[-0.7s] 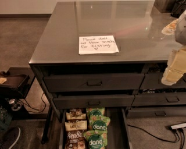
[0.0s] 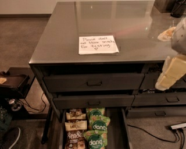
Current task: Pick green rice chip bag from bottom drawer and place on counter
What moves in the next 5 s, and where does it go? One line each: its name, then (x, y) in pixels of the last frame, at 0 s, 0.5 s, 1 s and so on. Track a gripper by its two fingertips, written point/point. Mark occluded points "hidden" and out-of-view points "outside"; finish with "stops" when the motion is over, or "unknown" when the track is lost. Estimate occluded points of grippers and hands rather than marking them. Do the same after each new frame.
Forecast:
robot gripper: (158, 38)/(158, 88) (136, 58)/(135, 108) (113, 79)/(112, 127) (102, 93)/(102, 137) (103, 95)/(103, 138) (103, 100)/(108, 138) (102, 103)/(107, 137) (101, 106)/(105, 137) (100, 110)/(104, 140) (98, 116)/(100, 145) (96, 120)/(98, 147)

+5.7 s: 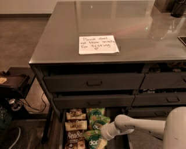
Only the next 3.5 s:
green rice chip bag: (96, 142) (96, 142) (96, 142) (96, 143) (96, 144) (97, 146) (97, 146) (101, 140)
green rice chip bag: (99, 126) (99, 126) (99, 126) (99, 127) (100, 129) (100, 130) (101, 132) (100, 132)
robot gripper: (96, 125)/(98, 148) (95, 125)/(96, 148) (96, 125)/(97, 148) (96, 127)/(97, 148) (96, 132)/(97, 148) (97, 136)/(97, 148) (98, 136)/(97, 148) (103, 129)/(102, 141)

